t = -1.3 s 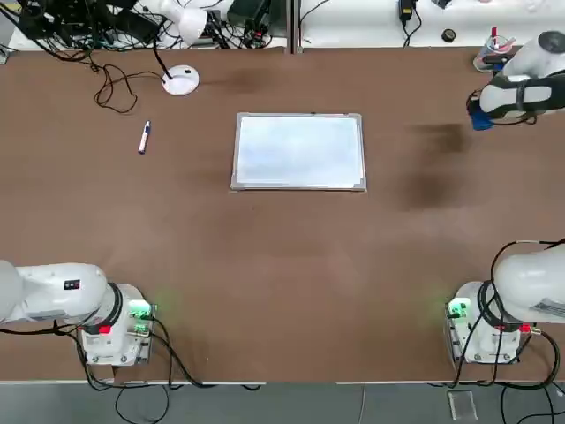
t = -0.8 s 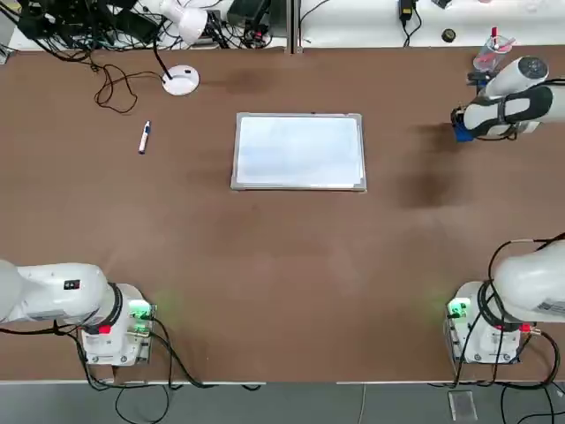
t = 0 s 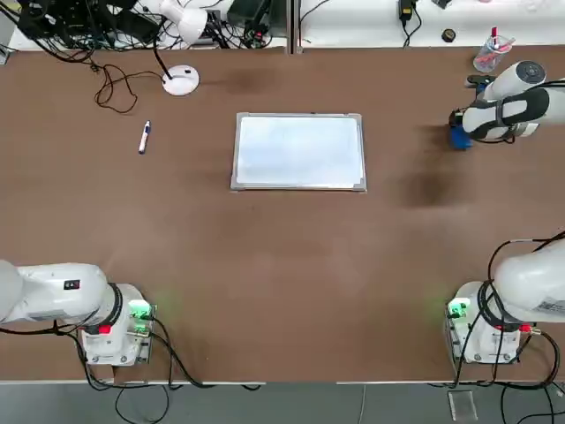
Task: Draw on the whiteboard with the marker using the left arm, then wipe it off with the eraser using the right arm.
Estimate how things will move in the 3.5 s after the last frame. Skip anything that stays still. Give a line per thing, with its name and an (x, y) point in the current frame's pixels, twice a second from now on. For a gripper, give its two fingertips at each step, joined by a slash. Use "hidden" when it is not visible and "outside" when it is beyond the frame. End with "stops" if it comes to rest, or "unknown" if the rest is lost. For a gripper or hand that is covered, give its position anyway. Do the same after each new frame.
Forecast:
right gripper: (450, 129)/(468, 128) (446, 126)/(474, 126) (454, 117)/(484, 117) (476, 94)/(509, 92) (504, 67)/(540, 64) (522, 49)/(562, 49) (511, 41)/(549, 46) (508, 40)/(545, 45)

